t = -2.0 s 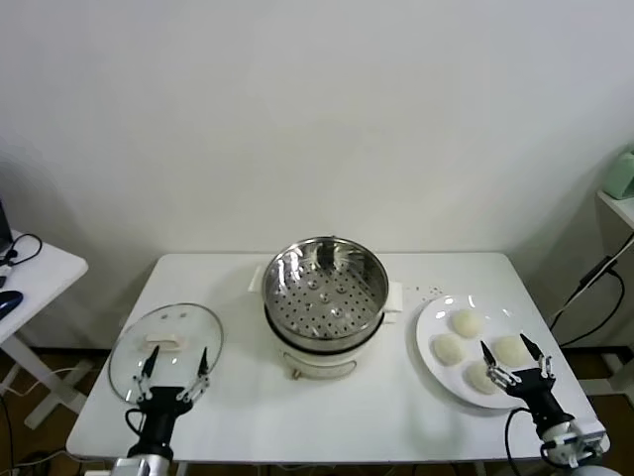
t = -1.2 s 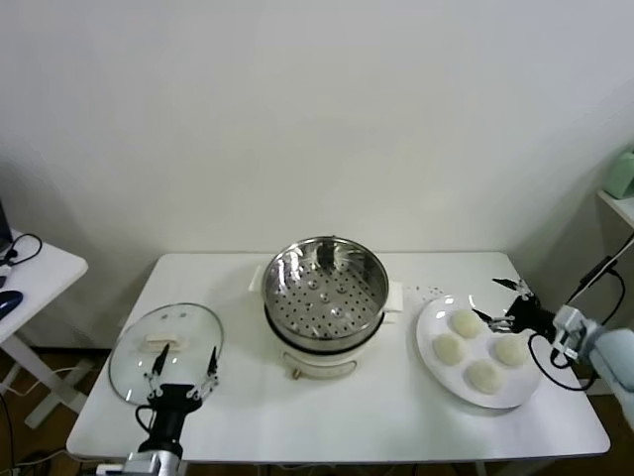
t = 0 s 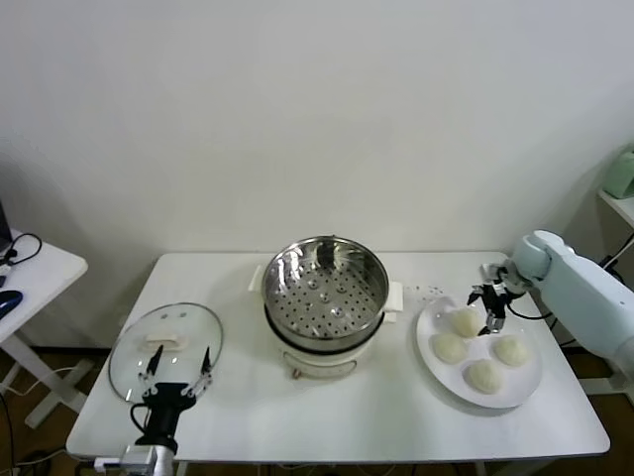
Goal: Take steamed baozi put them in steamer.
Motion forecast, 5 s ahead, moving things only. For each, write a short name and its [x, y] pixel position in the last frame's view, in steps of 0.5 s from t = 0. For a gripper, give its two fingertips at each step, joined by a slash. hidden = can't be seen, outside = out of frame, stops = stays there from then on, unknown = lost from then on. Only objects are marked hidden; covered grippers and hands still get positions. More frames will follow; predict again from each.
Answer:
white baozi: [467, 323] [467, 323] [463, 305] [459, 287] [438, 256] [383, 240] [334, 261] [329, 273] stops
robot's right gripper: [466, 306]/[475, 337] [461, 309]/[470, 340] [461, 313]/[469, 338] [456, 293]/[465, 318] [419, 234]/[436, 257] [350, 237]/[375, 252] [319, 262]/[346, 270] [315, 273]/[342, 280] [312, 271]/[346, 278] [335, 254]/[370, 266] [411, 258]/[433, 291]

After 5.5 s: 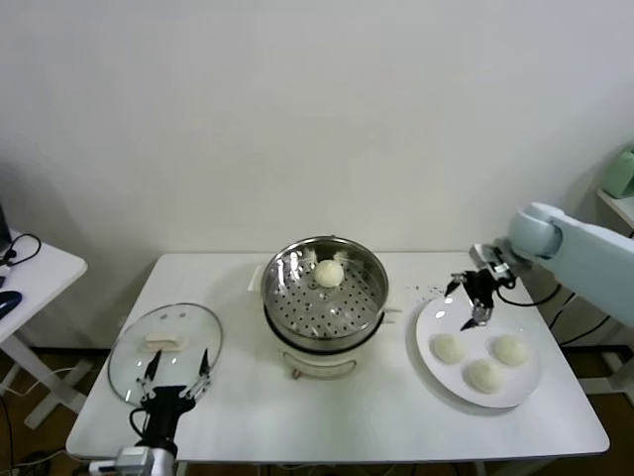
white baozi: [449, 348] [449, 348] [449, 348] [449, 348] [449, 346] [443, 313] [402, 259] [340, 253] [299, 282] [296, 293] [295, 297]
robot's right gripper: [447, 305]/[460, 339] [449, 330]/[460, 364] [446, 334]/[455, 368] [445, 336]/[452, 367] [447, 335]/[453, 362] [442, 301]/[445, 327] [400, 236]/[401, 262] [326, 247]/[327, 273] [297, 277]/[299, 302] [294, 284]/[296, 310] [295, 285]/[298, 315]

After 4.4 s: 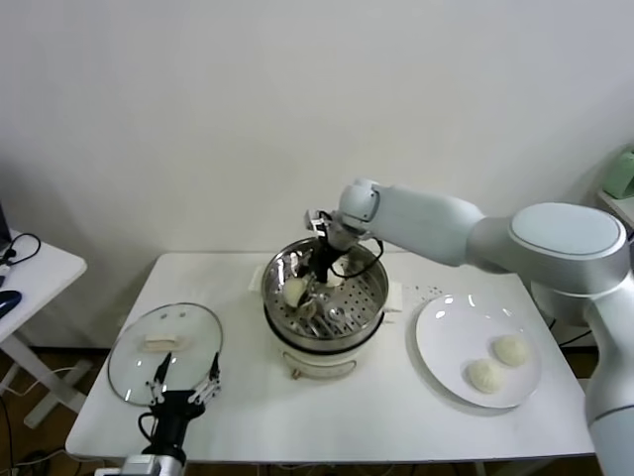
white baozi: [484, 376] [484, 376] [484, 376] [484, 376] [484, 376] [484, 376] [484, 376] [484, 376] [484, 375] [482, 370] [472, 309]
robot's right gripper: [295, 283]/[297, 308] [295, 286]/[297, 314] [302, 273]/[307, 304] [372, 248]/[383, 281] [454, 287]/[468, 322] [480, 335]/[498, 371] [479, 355]/[496, 392] [475, 359]/[492, 395] [475, 363]/[488, 393] [474, 358]/[487, 386] [458, 299]/[476, 325]

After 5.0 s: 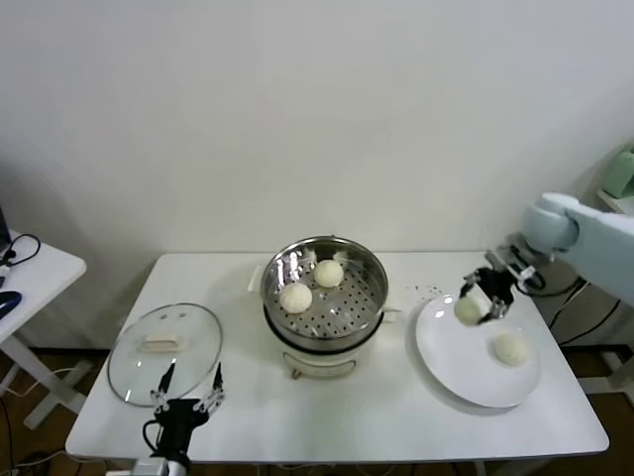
white baozi: [472, 309] [423, 265] [365, 280] [334, 308] [328, 320] stops
robot's left gripper: [171, 367]/[215, 365] [173, 363]/[217, 363] [169, 363]/[214, 363] [169, 366]/[213, 365] [171, 366]/[215, 366] [172, 367]/[216, 366] [172, 367]/[216, 366] [171, 361]/[215, 361] [177, 355]/[221, 356] [173, 361]/[217, 362] [176, 365]/[220, 365]
robot's right gripper: [458, 299]/[476, 325] [406, 258]/[437, 272] [344, 276]/[375, 278] [314, 315]/[345, 314] [310, 328]/[341, 326] [310, 330]/[346, 329] [311, 318]/[351, 319] [358, 269]/[394, 291] [458, 274]/[479, 310] [499, 315]/[519, 351] [510, 331]/[528, 367]

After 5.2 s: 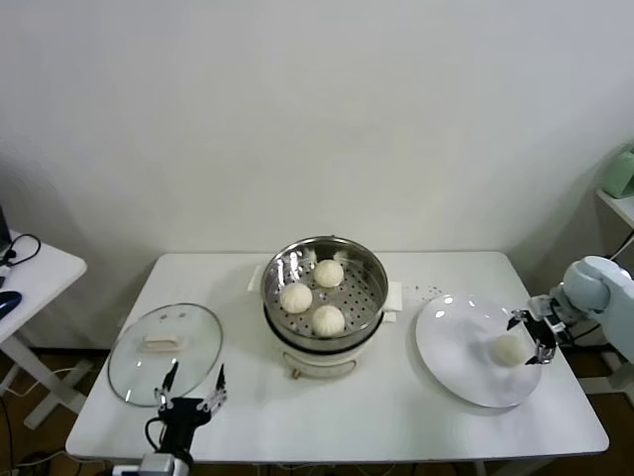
white baozi: [511, 350] [511, 350] [511, 348] [479, 310] [438, 286] [401, 285] [364, 285] [357, 287] [358, 290] [362, 294] [362, 294]
robot's left gripper: [176, 366]/[220, 367] [173, 368]/[217, 369] [173, 369]/[217, 369] [177, 363]/[221, 364] [185, 361]/[229, 362] [189, 360]/[233, 361] [183, 360]/[227, 361] [187, 363]/[230, 364] stops
robot's right gripper: [507, 331]/[524, 366] [500, 335]/[516, 369] [503, 337]/[515, 366] [482, 310]/[490, 337] [427, 250]/[429, 276] [379, 248]/[381, 273] [356, 272]/[358, 297] [354, 283]/[357, 307] [357, 282]/[360, 306] [359, 281]/[363, 310] [357, 273]/[362, 303]

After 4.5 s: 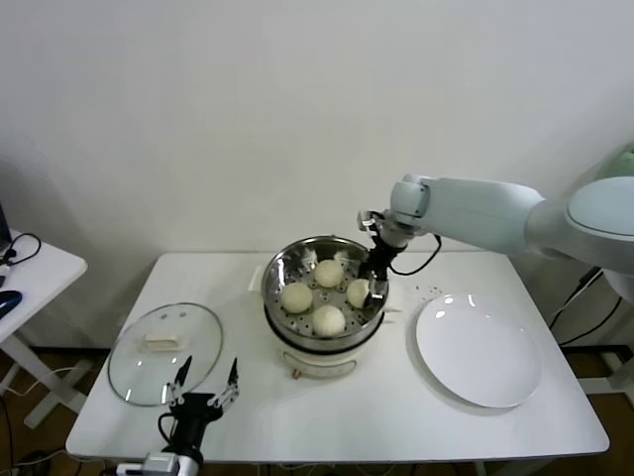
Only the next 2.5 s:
robot's left gripper: [189, 360]/[232, 361] [189, 358]/[232, 359] [178, 349]/[222, 349] [173, 334]/[218, 335] [176, 326]/[221, 329] [177, 329]/[222, 332]
robot's right gripper: [359, 281]/[363, 310] [357, 273]/[362, 303] [365, 249]/[367, 281] [391, 237]/[382, 270] [394, 242]/[371, 270] [464, 286]/[430, 296]

